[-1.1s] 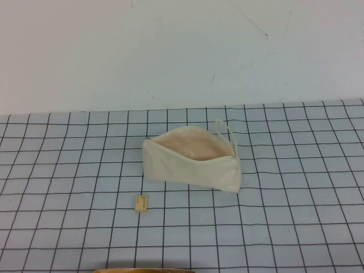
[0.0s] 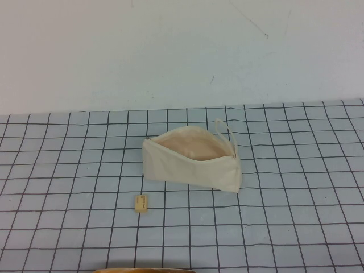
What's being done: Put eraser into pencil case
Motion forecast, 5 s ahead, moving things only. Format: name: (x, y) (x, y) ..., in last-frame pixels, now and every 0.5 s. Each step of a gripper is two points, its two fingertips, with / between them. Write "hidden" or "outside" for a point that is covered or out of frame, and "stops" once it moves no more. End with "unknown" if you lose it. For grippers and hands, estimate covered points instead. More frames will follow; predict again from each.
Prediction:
small yellow eraser: (141, 203) (141, 203) (141, 203) (141, 203) (141, 203) (141, 203) (135, 198) (127, 191) hidden hidden hidden
robot's left gripper: outside outside (19, 269)/(19, 269) (49, 188)/(49, 188) (118, 181)/(122, 183) (130, 205)/(153, 211) (136, 207)/(145, 209) (150, 144)/(160, 146) (176, 129)/(194, 133) (158, 104)/(160, 104) (81, 174)/(81, 174)

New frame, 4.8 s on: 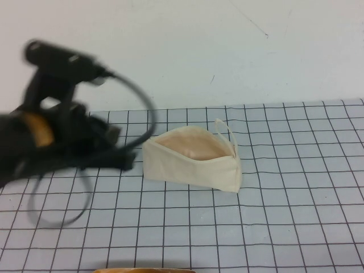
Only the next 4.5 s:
robot's left gripper: (115, 134)/(116, 134) (36, 212)/(36, 212) outside outside outside stops

